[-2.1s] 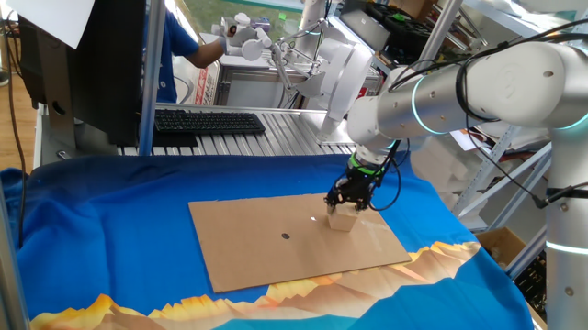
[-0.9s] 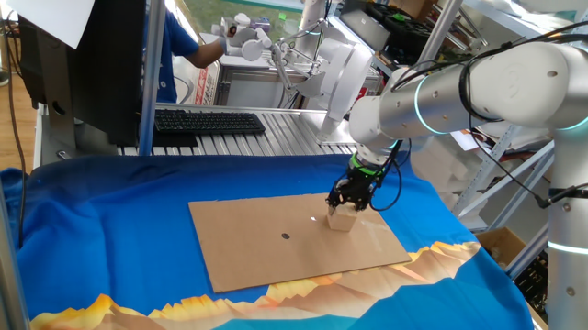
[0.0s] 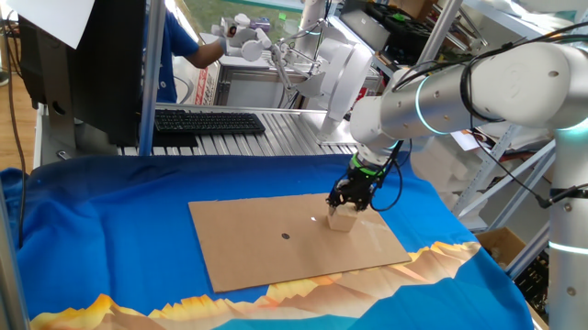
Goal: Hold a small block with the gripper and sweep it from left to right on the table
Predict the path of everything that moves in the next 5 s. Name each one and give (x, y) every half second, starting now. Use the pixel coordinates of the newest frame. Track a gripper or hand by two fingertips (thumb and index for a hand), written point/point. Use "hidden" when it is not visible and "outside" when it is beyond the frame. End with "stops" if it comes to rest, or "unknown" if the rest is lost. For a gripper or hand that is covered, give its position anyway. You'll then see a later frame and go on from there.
small wooden block: (343, 216) (341, 217) (338, 217) (336, 218) (334, 219) stops
black robot gripper: (331, 213)/(356, 213) (329, 213)/(354, 213) (326, 213)/(351, 213) (324, 213)/(350, 214) (322, 214)/(348, 214) (320, 214)/(346, 214) stops
human hand on the right: (233, 31)/(236, 27) (231, 31)/(234, 27) (229, 31)/(231, 27) (227, 31)/(229, 27) (225, 30)/(227, 26) stops

